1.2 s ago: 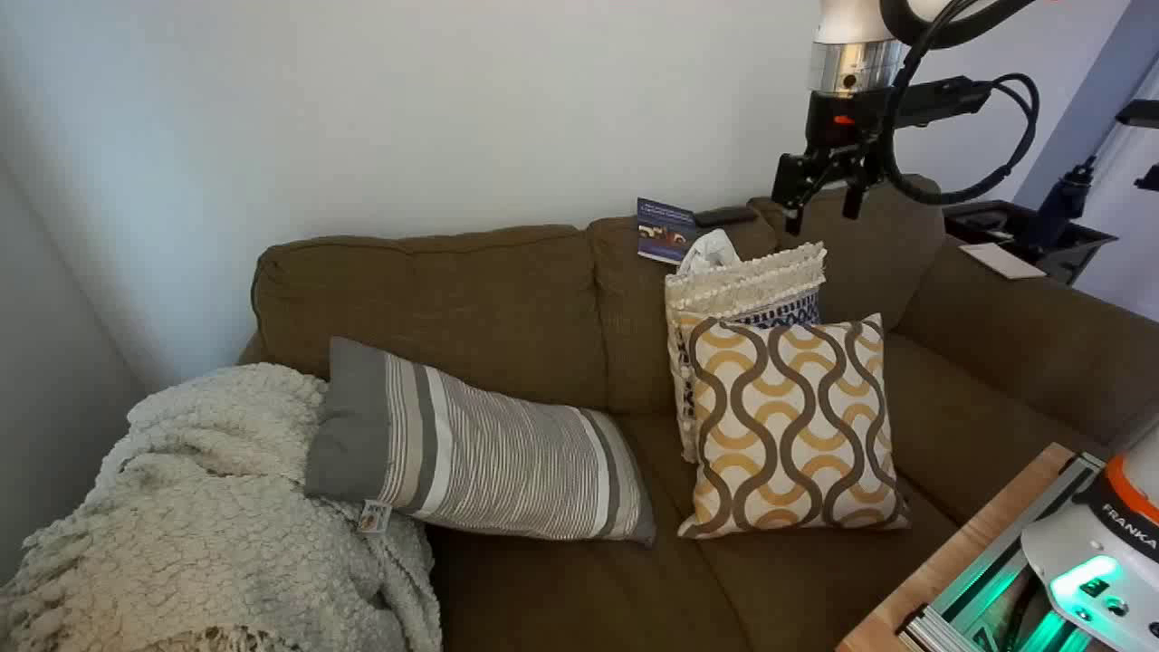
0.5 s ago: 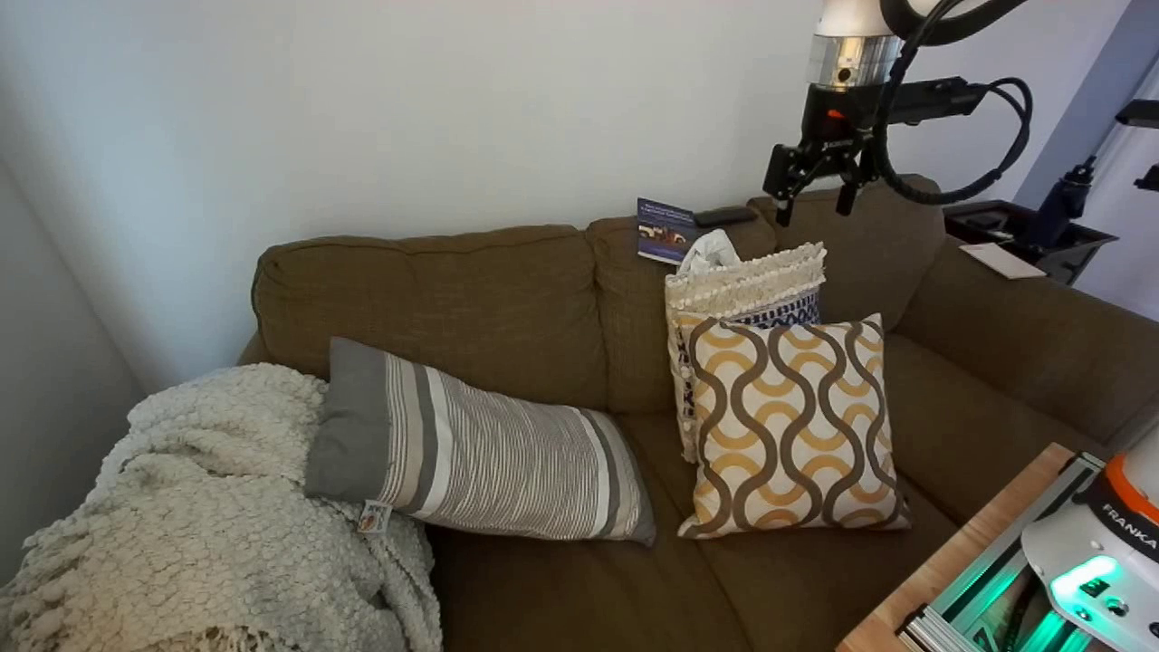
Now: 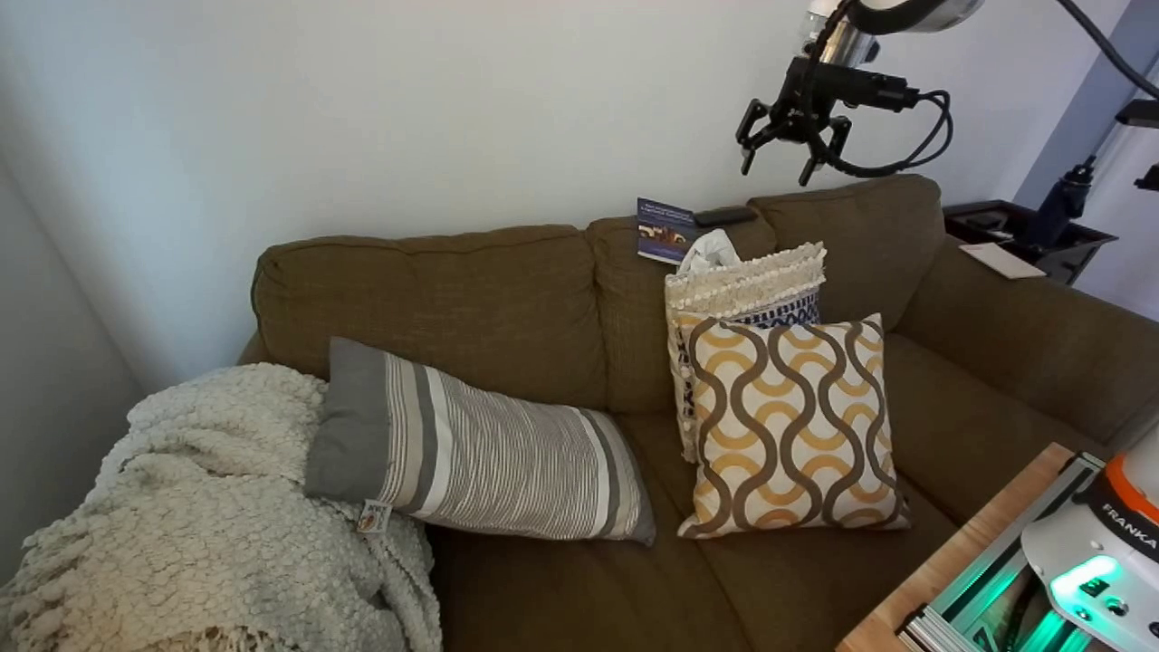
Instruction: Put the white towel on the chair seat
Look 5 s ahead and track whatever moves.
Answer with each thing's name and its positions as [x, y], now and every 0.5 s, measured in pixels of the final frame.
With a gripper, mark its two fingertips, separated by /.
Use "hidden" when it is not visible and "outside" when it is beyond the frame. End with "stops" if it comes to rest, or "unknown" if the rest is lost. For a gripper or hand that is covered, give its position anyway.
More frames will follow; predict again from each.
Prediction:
white towel: [715, 268] [715, 268] [715, 268] [715, 268] [715, 268] [715, 268] [715, 268] [716, 264] [723, 240] [772, 190] [831, 199]
gripper: [800, 184]/[747, 175] [773, 179]/[730, 163] [766, 177]/[726, 160] [763, 209]/[724, 193] [750, 228]/[714, 211] [726, 243]/[692, 227] [712, 253]/[691, 243] [708, 248]/[703, 246] [720, 217]/[716, 214] [777, 159]/[774, 156] [850, 182]/[847, 178]

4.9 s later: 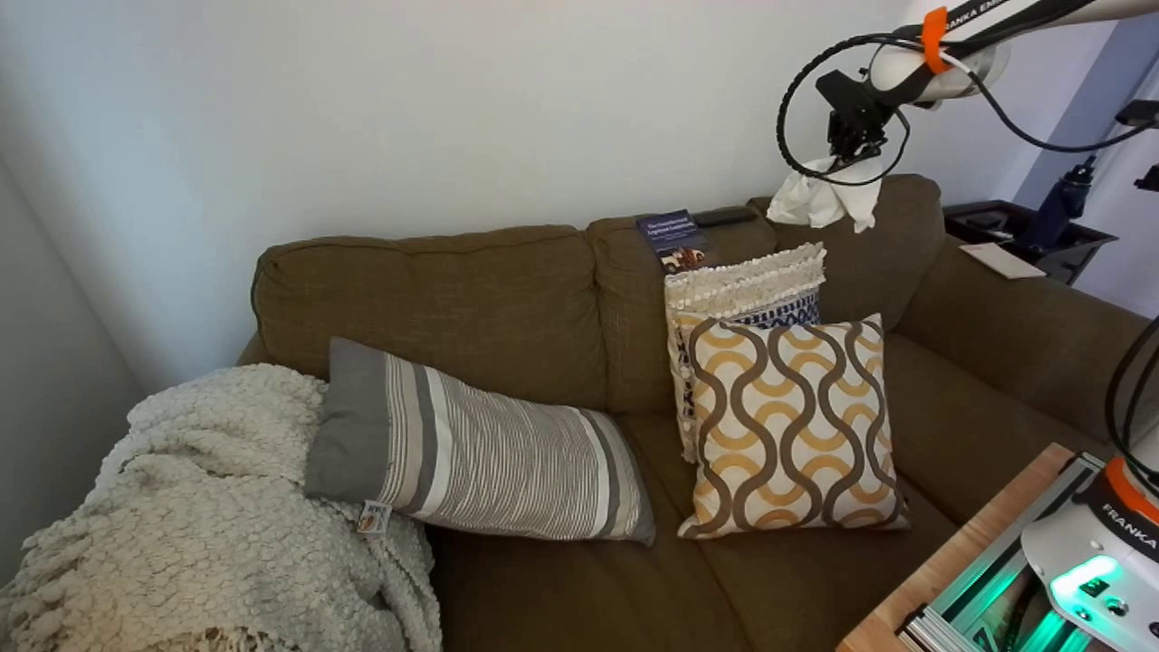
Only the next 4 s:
white towel: [826, 194] [844, 212] [901, 270] [939, 325] [933, 353] [917, 353] [894, 348] [870, 352] [857, 362]
gripper: [834, 172]/[831, 168] [852, 189]/[849, 185] [902, 234]/[901, 231] [944, 316]/[943, 313] [934, 327]/[933, 325] [919, 337]/[919, 335] [888, 327]/[888, 324] [874, 328]/[875, 322] [853, 303]/[859, 284]

